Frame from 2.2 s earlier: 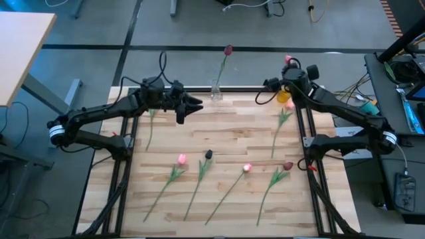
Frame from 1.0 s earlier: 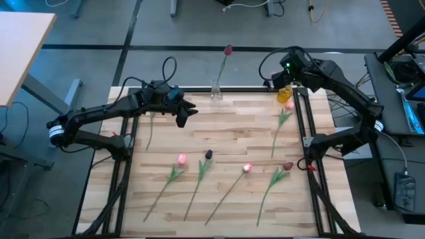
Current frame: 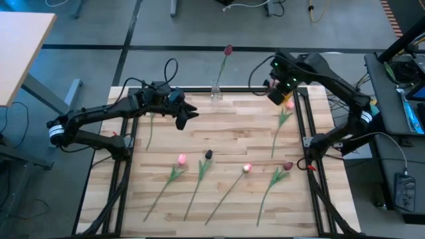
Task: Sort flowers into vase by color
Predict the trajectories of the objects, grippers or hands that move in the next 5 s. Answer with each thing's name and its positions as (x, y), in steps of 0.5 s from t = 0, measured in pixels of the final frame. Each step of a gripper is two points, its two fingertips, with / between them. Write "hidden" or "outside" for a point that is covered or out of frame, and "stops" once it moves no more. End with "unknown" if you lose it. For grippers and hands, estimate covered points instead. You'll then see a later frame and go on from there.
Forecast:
pink tulip: (278, 88) (279, 80) (280, 72) (282, 71) (279, 76) (276, 78) stops
black tulip: (199, 181) (199, 181) (199, 181) (199, 181) (199, 181) (199, 181) (199, 181) (199, 181) (201, 147) (202, 105) (206, 71)
robot's left gripper: (197, 110)/(198, 114) (197, 110)/(198, 115) (200, 118)/(201, 123) (201, 121)/(203, 125) (201, 122)/(203, 127) (200, 131)/(203, 135) (203, 158)/(206, 160) (203, 163)/(209, 167) (200, 155)/(201, 156) (211, 102)/(211, 102) (203, 61)/(203, 61)
robot's right gripper: (280, 90)/(280, 90) (271, 74)/(271, 74) (275, 66)/(275, 66) (285, 64)/(285, 64) (284, 62)/(284, 62) (277, 71)/(277, 71) (273, 90)/(273, 90) (279, 90)/(279, 90) (279, 88)/(279, 88) (272, 78)/(272, 78) (264, 75)/(264, 75)

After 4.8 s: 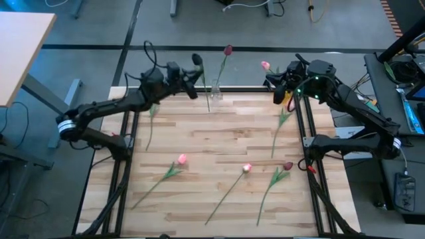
black tulip: (203, 80) (209, 62) (212, 58) (211, 69) (211, 76) (208, 78) stops
pink tulip: (280, 125) (280, 125) (280, 125) (280, 125) (280, 125) (280, 125) (280, 125) (280, 125) (280, 125) (283, 120) (286, 114)
robot's left gripper: (203, 70)/(203, 70) (205, 46)/(205, 46) (210, 46)/(210, 46) (211, 61)/(212, 62) (207, 65)/(210, 69) (197, 77)/(199, 82) (185, 91)/(186, 94) stops
robot's right gripper: (266, 76)/(266, 76) (265, 74)/(265, 74) (265, 74)/(265, 74) (266, 73)/(266, 73) (264, 76)/(264, 76) (260, 96)/(260, 96) (275, 115)/(275, 115) (279, 120)/(286, 120) (281, 118)/(288, 119) (279, 119)/(281, 120) (287, 105)/(287, 105)

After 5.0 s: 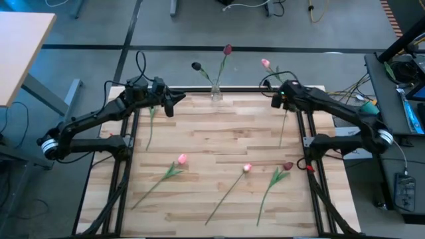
pink tulip: (286, 114) (288, 94) (291, 74) (293, 54) (290, 58) (288, 65) (285, 71) (285, 71) (288, 67) stops
robot's right gripper: (287, 105)/(287, 105) (295, 63)/(296, 63) (296, 54)/(297, 54) (294, 49)/(294, 49) (291, 54)/(291, 54) (288, 63)/(288, 63) (288, 68)/(290, 68) (286, 67)/(294, 66) (282, 87)/(284, 87) (272, 133)/(272, 133) (277, 173)/(277, 174)

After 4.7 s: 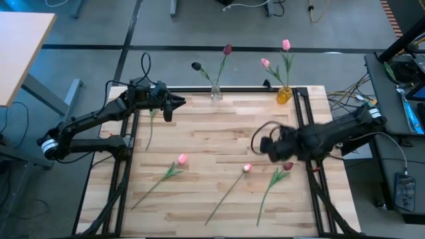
maroon tulip: (271, 187) (271, 187) (271, 187) (270, 187) (264, 181) (244, 127) (230, 84) (220, 55) (217, 62) (218, 73) (220, 74)
robot's left gripper: (185, 100)/(186, 102) (185, 101)/(186, 103) (186, 102)/(187, 105) (186, 103)/(187, 105) (186, 103)/(187, 105) (186, 104)/(187, 106) (186, 103)/(187, 106) (186, 103)/(187, 105) (186, 104)/(186, 106) (185, 105)/(186, 107) (182, 111)/(182, 114)
robot's right gripper: (274, 151)/(274, 152) (272, 178)/(274, 179) (275, 177)/(281, 179) (272, 177)/(277, 179) (269, 169)/(269, 169) (241, 120)/(242, 120) (226, 61)/(226, 61) (221, 49)/(221, 49) (218, 55)/(218, 55) (218, 61)/(222, 59) (219, 67)/(223, 64)

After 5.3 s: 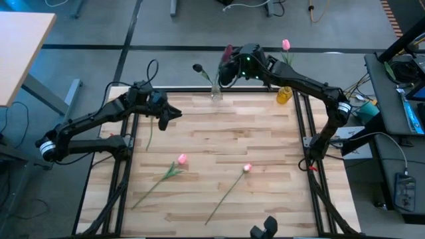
maroon tulip: (220, 74) (221, 76) (218, 83) (215, 91) (218, 92) (218, 92) (218, 92) (218, 92) hidden (218, 92) (218, 92)
pink tulip: (163, 179) (163, 179) (163, 179) (163, 179) (164, 177) (182, 160) (193, 121) (200, 108) (198, 105) (215, 86) (242, 72)
robot's left gripper: (181, 113)/(181, 115) (178, 120)/(178, 123) (177, 149)/(177, 151) (176, 166)/(178, 169) (176, 167)/(178, 168) (192, 150)/(192, 150) (200, 105)/(200, 105) (206, 94)/(206, 94) (203, 89)/(203, 89) (202, 82)/(202, 85) (201, 75)/(202, 79)
robot's right gripper: (221, 67)/(226, 64) (228, 77)/(231, 73) (234, 96)/(234, 96) (257, 98)/(257, 98) (264, 96)/(264, 96) (259, 100)/(259, 100) (229, 108)/(230, 105) (205, 111)/(207, 105) (196, 103)/(197, 102) (209, 88)/(209, 88) (256, 64)/(256, 64)

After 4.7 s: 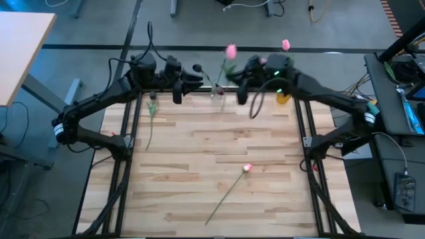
pink tulip: (226, 74) (253, 70) (279, 66) (286, 65) (288, 66) (288, 69) stops
robot's left gripper: (202, 79)/(202, 83) (200, 73)/(202, 77) (200, 72)/(202, 76) (200, 73)/(202, 76) (200, 73)/(202, 76) (199, 72)/(201, 76) (199, 74)/(201, 77) (198, 76)/(201, 80) (192, 78)/(195, 82) (171, 87)/(174, 88) (159, 100)/(160, 100)
robot's right gripper: (226, 77)/(226, 76) (273, 60)/(273, 60) (283, 61)/(284, 61) (288, 58)/(289, 58) (289, 61)/(289, 61) (289, 61)/(290, 61) (288, 65)/(290, 65) (285, 73)/(290, 72) (287, 68)/(296, 64) (293, 59)/(294, 58) (291, 59)/(291, 59)

